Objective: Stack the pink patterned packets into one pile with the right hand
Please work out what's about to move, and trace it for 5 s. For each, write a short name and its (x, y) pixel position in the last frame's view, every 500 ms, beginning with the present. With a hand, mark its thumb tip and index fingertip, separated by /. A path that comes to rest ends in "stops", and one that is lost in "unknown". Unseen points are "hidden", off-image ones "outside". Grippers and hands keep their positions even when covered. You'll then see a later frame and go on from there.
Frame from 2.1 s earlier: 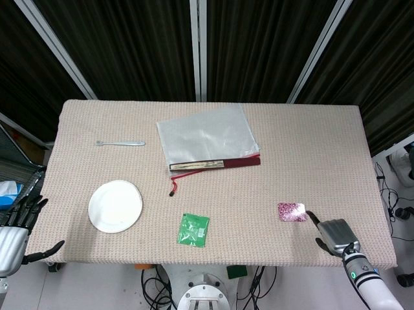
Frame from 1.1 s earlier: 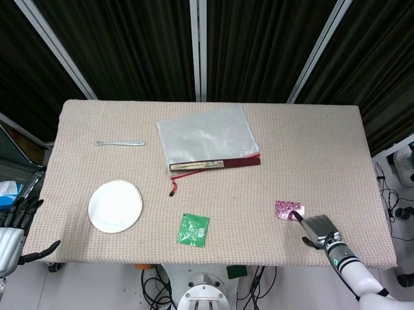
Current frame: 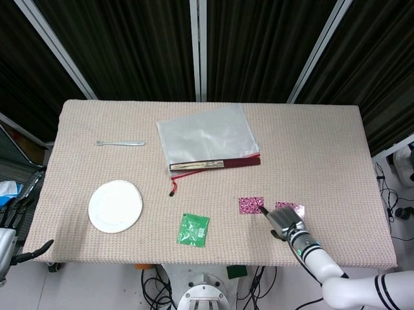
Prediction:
pink patterned packet: (289, 211) (289, 211) (286, 204) (280, 192) (277, 188) stops
right robot hand: (272, 231)/(259, 207) (296, 238)/(285, 213) (299, 232)/(288, 207) (293, 220)/(283, 195) (292, 213)/(282, 188) (300, 221)/(294, 191) (303, 228)/(302, 199) (298, 225)/(298, 201) (293, 222)/(294, 201) (293, 219)/(294, 200) (293, 213)/(294, 196)

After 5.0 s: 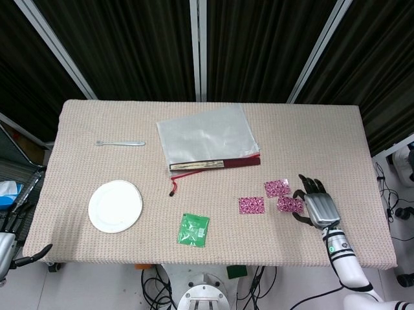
pink patterned packet: (290, 205) (271, 201) (253, 207) stops
right robot hand: (293, 213)/(294, 196) (276, 207)/(272, 191) (257, 215)/(255, 198) (251, 214)/(250, 197) (253, 214)/(252, 197) (258, 212)/(257, 193) (271, 205)/(270, 184) (283, 202)/(281, 180) (279, 199)/(275, 178) (276, 198)/(272, 180) (271, 201)/(270, 183)

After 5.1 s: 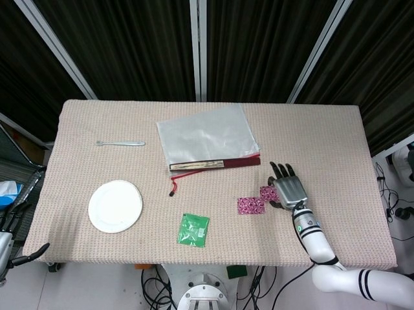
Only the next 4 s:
pink patterned packet: (273, 193) (261, 202) (252, 207) (249, 206) (248, 205) (249, 206) (250, 207) (252, 206) (254, 206)
left robot hand: (49, 243)/(31, 205) (47, 245)/(30, 206) (44, 246)/(29, 207) (40, 247)/(25, 207) (40, 246)/(25, 207) (40, 246)/(25, 207) (40, 246)/(25, 207) (40, 247)/(24, 207) (38, 247)/(22, 207)
right robot hand: (270, 201)/(269, 184) (258, 210)/(257, 193) (249, 216)/(249, 198) (245, 215)/(244, 196) (247, 217)/(245, 193) (248, 216)/(247, 195) (249, 216)/(248, 196) (256, 217)/(253, 189) (264, 220)/(259, 182)

